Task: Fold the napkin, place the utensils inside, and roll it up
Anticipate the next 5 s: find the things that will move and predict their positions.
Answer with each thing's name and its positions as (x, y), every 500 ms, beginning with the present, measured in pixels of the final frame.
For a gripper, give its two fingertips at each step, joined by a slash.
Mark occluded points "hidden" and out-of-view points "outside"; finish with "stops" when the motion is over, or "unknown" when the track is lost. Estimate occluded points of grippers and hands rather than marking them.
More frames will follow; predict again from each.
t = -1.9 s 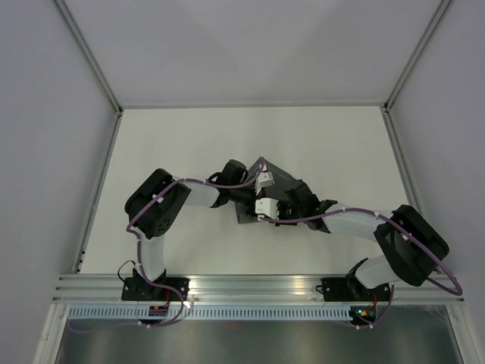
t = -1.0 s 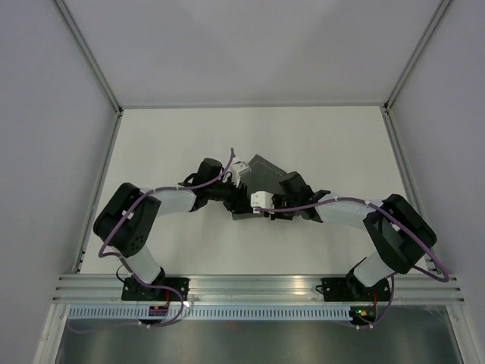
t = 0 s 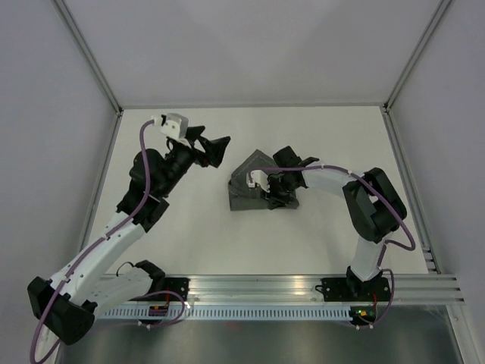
dark grey napkin: (261, 184) (264, 181) (267, 183) (270, 186) (272, 188) (273, 190) (269, 190) stops
robot's left gripper: (206, 126)/(229, 136) (243, 185)/(262, 200) (251, 195)/(266, 212) (259, 198)/(269, 218) (267, 200)/(272, 213) (269, 207)/(271, 212) (268, 209)/(270, 213) (263, 208)/(265, 210) (264, 207)/(266, 208) (269, 207)/(270, 208) (269, 209)/(270, 209)
robot's right gripper: (270, 207)/(270, 203) (271, 204)/(271, 201) (273, 206)/(274, 204) (276, 210)/(276, 208) (278, 213)/(279, 212) (278, 213)/(279, 212) (278, 204)/(280, 200) (300, 177)/(305, 170) (298, 198)/(303, 182) (284, 214)/(285, 194) (278, 216)/(277, 201)

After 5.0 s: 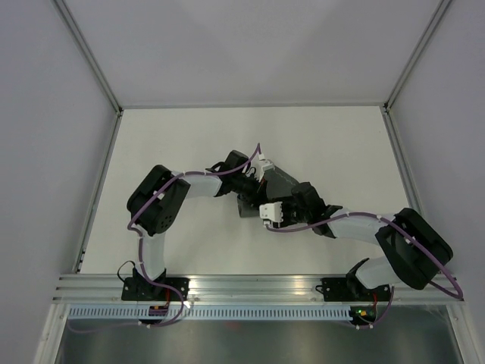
dark grey napkin: (269, 193) (268, 192) (272, 187) (273, 186) (272, 186) (272, 186) (272, 187) (273, 191) (275, 196) (276, 200) (275, 203)
robot's left gripper: (269, 209)/(270, 209) (265, 206)/(266, 207) (249, 194)/(254, 198) (252, 187)/(262, 196) (269, 190)/(277, 209) (271, 194)/(275, 210) (270, 198)/(271, 200) (269, 202)/(270, 203) (271, 207)/(272, 208) (274, 213)/(274, 214) (272, 217)/(273, 217)
robot's right gripper: (278, 214)/(277, 202) (276, 208)/(276, 203) (278, 201)/(278, 197) (278, 199)/(278, 197) (278, 199)/(278, 197) (278, 199)/(278, 197) (278, 199)/(278, 197) (285, 197)/(285, 192) (304, 186)/(308, 173) (287, 220)/(289, 204) (282, 221)/(282, 208)

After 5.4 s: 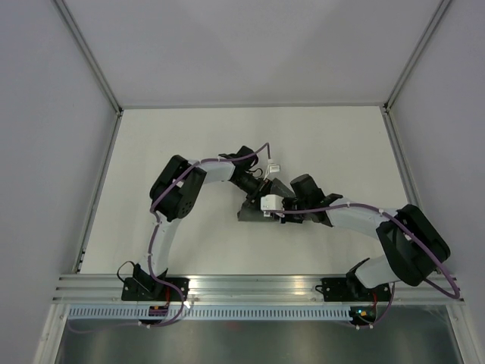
robot's left gripper: (270, 216)/(272, 217) (259, 199)/(266, 204) (250, 194)/(262, 204) (269, 196)/(275, 215) (271, 196)/(273, 205) (273, 201)/(274, 201) (273, 203)/(273, 203) (275, 211)/(275, 211) (275, 218)/(275, 218) (274, 218)/(274, 218) (262, 204)/(267, 209)
robot's right gripper: (282, 216)/(282, 213) (281, 208)/(280, 206) (280, 205)/(280, 203) (280, 205)/(280, 203) (280, 205)/(280, 204) (282, 203)/(283, 197) (316, 174)/(321, 165) (297, 205)/(300, 188) (282, 220)/(282, 202) (281, 218)/(281, 214) (278, 212)/(277, 208)

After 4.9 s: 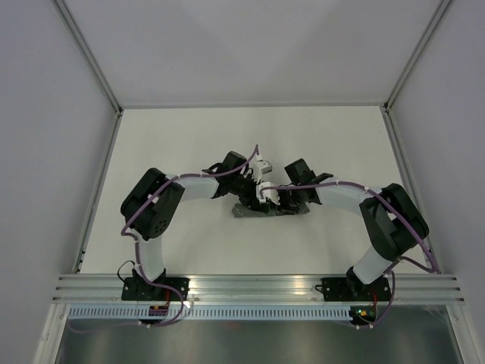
dark grey napkin: (271, 209) (272, 202) (273, 197) (273, 197) (274, 196) (276, 196) (276, 198) (276, 200) (277, 205) (275, 211) (272, 210)
robot's left gripper: (263, 205)/(268, 210) (240, 180)/(249, 185) (258, 184)/(270, 199) (271, 191)/(276, 209) (275, 201)/(275, 201) (276, 198)/(276, 198) (275, 201)/(275, 201) (277, 201)/(277, 201) (279, 207)/(279, 207) (278, 213)/(278, 213) (272, 205)/(274, 208)
robot's right gripper: (278, 213)/(277, 209) (279, 207)/(279, 203) (279, 204)/(279, 202) (280, 204)/(280, 203) (280, 205)/(280, 202) (290, 194)/(293, 185) (317, 189)/(325, 177) (293, 213)/(297, 192) (283, 219)/(285, 198) (280, 216)/(280, 203) (277, 212)/(277, 205)

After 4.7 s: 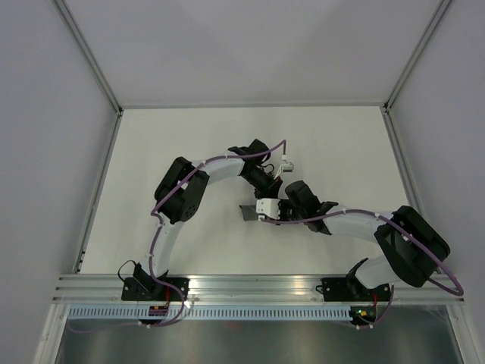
dark grey napkin: (274, 213) (270, 208) (271, 193) (267, 181) (261, 169) (258, 164) stops
robot's left gripper: (276, 210)/(277, 212) (266, 197)/(270, 200) (241, 159)/(247, 161) (227, 165)/(235, 164) (244, 176)/(252, 174) (251, 170)/(260, 169) (250, 179)/(263, 178) (257, 178)/(260, 178) (258, 178)/(258, 178) (256, 177)/(256, 177) (254, 178)/(254, 178)
robot's right gripper: (280, 214)/(280, 207) (275, 210)/(275, 203) (273, 199)/(274, 194) (268, 187)/(271, 184) (259, 174)/(263, 173) (254, 168)/(258, 168) (252, 166)/(256, 166) (252, 165)/(256, 166) (251, 163)/(260, 165) (255, 162)/(268, 163) (264, 162)/(278, 163)

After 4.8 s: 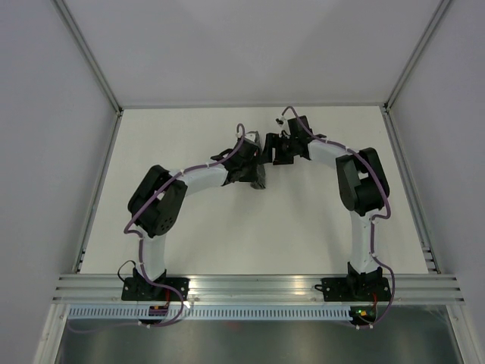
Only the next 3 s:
robot's left gripper: (255, 177)/(255, 177) (253, 178)/(253, 178) (249, 179)/(255, 179) (250, 179)/(257, 181) (247, 170)/(257, 172) (210, 155)/(225, 155) (199, 162)/(215, 163)
robot's right gripper: (261, 162)/(274, 163) (267, 163)/(282, 163) (269, 162)/(285, 162) (271, 161)/(286, 159) (271, 162)/(287, 160) (298, 138)/(317, 134) (329, 143)/(351, 140)

